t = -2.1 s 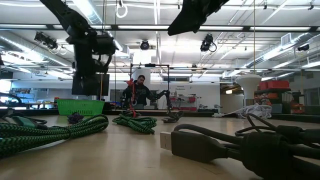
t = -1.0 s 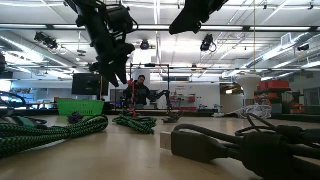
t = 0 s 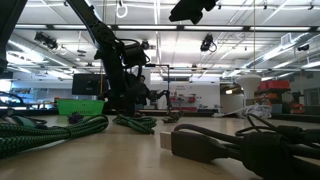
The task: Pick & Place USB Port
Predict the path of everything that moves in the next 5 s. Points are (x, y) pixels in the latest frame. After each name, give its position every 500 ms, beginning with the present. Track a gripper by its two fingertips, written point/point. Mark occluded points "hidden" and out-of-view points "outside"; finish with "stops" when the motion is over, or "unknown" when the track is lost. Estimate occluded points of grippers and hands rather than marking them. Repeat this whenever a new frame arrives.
black cable with red strap: (131, 114) (124, 94) (117, 72) (96, 72) (89, 85) (85, 93) (84, 93) hidden hidden hidden hidden
robot's left gripper: (126, 120)/(133, 119) (132, 107)/(133, 107) (111, 74)/(112, 74) (88, 72)/(88, 73) (81, 88)/(82, 89) (81, 96)/(82, 97) (81, 96)/(83, 97) (81, 95)/(84, 98) (95, 87)/(98, 87) (114, 79)/(116, 76) (129, 67)/(131, 64)
robot's right gripper: (172, 14)/(171, 19) (173, 15)/(172, 20) (175, 18)/(174, 23) (175, 17)/(173, 22) (174, 16)/(173, 21) (174, 16)/(172, 21) (173, 15)/(172, 21) (173, 15)/(172, 21) (174, 18)/(173, 23) (183, 72)/(184, 73) (186, 85)/(189, 88)

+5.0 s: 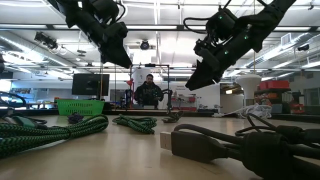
small dark cable bundle: (173, 117) (172, 116) (168, 108) (165, 99) (161, 81) (158, 46) (154, 34) (147, 35) (129, 49) (112, 64) (96, 76)
robot's left gripper: (130, 67)/(131, 63) (133, 63)/(134, 59) (133, 62)/(134, 59) (133, 62)/(134, 59) (141, 53)/(143, 48) (147, 43)/(149, 37) (150, 38)/(152, 30) (157, 37)/(158, 33) (156, 41)/(157, 40) (135, 69)/(135, 69) (96, 78)/(97, 78)
robot's right gripper: (186, 86)/(190, 89) (183, 109)/(187, 110) (179, 113)/(182, 114) (181, 114)/(181, 114) (169, 71)/(169, 71) (166, 36)/(166, 36) (164, 29)/(164, 29) (162, 24)/(162, 24) (164, 26)/(165, 27) (176, 38)/(181, 39) (184, 51)/(188, 54)

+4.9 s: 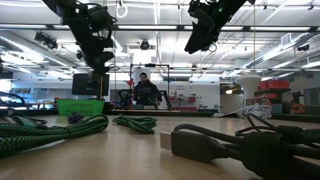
small dark cable bundle: (98, 75) (89, 82) (80, 89) (78, 91) hidden hidden hidden hidden hidden hidden hidden
robot's left gripper: (104, 76)/(105, 76) (83, 80)/(83, 80) (80, 91)/(80, 91) (80, 92)/(81, 93) (80, 91)/(82, 94) (86, 90)/(89, 92) (91, 95)/(93, 94) (77, 92)/(73, 89) (28, 85)/(12, 80) (24, 94)/(8, 92) (26, 116)/outside
robot's right gripper: (185, 50)/(189, 53) (183, 52)/(187, 56) (180, 44)/(183, 49) (178, 40)/(181, 46) (178, 40)/(181, 46) (178, 40)/(181, 46) (177, 39)/(180, 45) (175, 37)/(178, 43) (175, 36)/(178, 43) (173, 34)/(177, 41) (173, 34)/(177, 41)

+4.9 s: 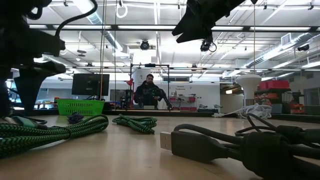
black cable bundle: (22, 120) (25, 120) (46, 93) (72, 59) (78, 45) (80, 67) (80, 80) (82, 93) (82, 103) hidden hidden
robot's left gripper: (27, 112)/(3, 114) (15, 126)/(1, 128) (33, 111)/(31, 112) (71, 62)/(70, 63) (79, 48)/(79, 48) (84, 71)/(84, 72) (83, 81)/(83, 82) (83, 95)/(83, 95) (85, 104)/(85, 104) (82, 97)/(85, 101) (92, 88)/(95, 91)
robot's right gripper: (173, 34)/(177, 41) (173, 34)/(177, 41) (173, 34)/(177, 41) (174, 35)/(177, 41) (175, 37)/(178, 42) (177, 39)/(180, 44) (177, 40)/(180, 45) (177, 43)/(180, 48) (177, 49)/(180, 53) stops

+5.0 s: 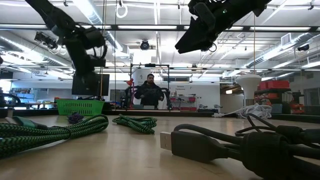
purple braided cable: (75, 118) (75, 118) (75, 118) (74, 119) (78, 113) (90, 97) (115, 65) (148, 23) (161, 18) (163, 19) (177, 19)
robot's left gripper: (92, 88)/(95, 91) (105, 78)/(101, 72) (88, 83)/(74, 83) (81, 110)/(66, 113) (76, 120)/(63, 123) (82, 111)/(81, 111) (130, 38)/(130, 38) (151, 11)/(151, 11) (165, 18)/(165, 18) (165, 18)/(165, 17) (162, 11)/(162, 10)
robot's right gripper: (176, 47)/(179, 51) (176, 47)/(179, 51) (175, 46)/(179, 51) (175, 45)/(178, 51) (175, 45)/(178, 51) (175, 45)/(179, 51) (173, 41)/(176, 47) (162, 9)/(165, 19) outside/(163, 10) (163, 8)/(163, 9) (172, 11)/(172, 12)

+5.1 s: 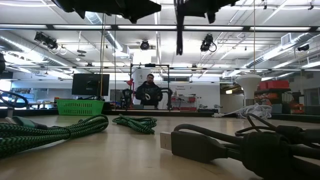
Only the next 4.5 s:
purple braided cable: (180, 19) (223, 5) hidden hidden hidden hidden hidden hidden hidden hidden
robot's left gripper: (161, 8)/(161, 6) (155, 21)/(155, 20) (155, 18)/(155, 16) (154, 9)/(154, 6) (153, 1)/outside outside outside outside (149, 0)/outside (149, 0)/outside
robot's right gripper: (178, 11)/(178, 11) outside outside outside outside outside outside outside outside outside

